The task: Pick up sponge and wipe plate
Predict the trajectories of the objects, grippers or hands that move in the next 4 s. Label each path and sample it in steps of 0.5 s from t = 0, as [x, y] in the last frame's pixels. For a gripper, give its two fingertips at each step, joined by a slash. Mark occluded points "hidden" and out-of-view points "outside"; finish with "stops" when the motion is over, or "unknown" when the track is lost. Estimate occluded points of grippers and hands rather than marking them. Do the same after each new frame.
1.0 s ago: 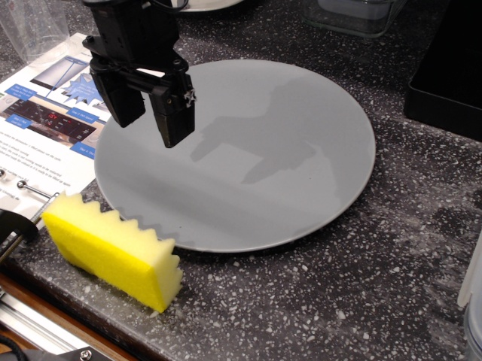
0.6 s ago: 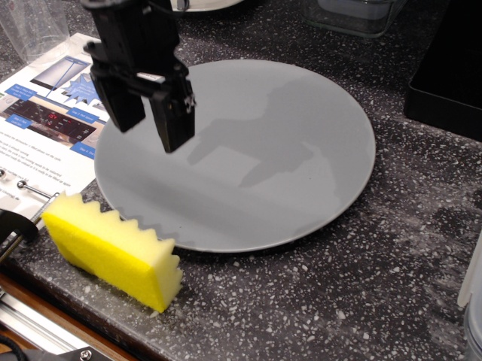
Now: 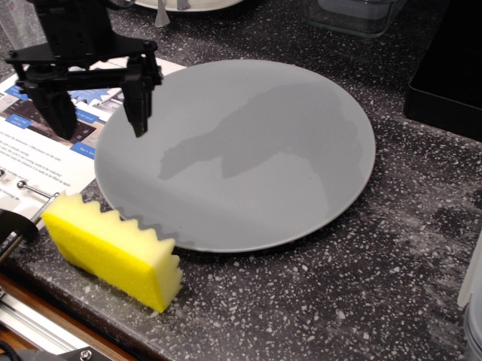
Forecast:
yellow sponge: [114, 251] [114, 251] [117, 250] [124, 247] [120, 252] [119, 255] [154, 200] [182, 166] [230, 111]
black robot gripper: [68, 138]/[141, 135] [15, 179]/[98, 169] [15, 220]/[85, 202] [54, 238]/[108, 209] [72, 235]/[104, 215] [77, 223]/[98, 213] [117, 166]/[134, 156] [155, 133]/[168, 125] [205, 83]/[215, 75]

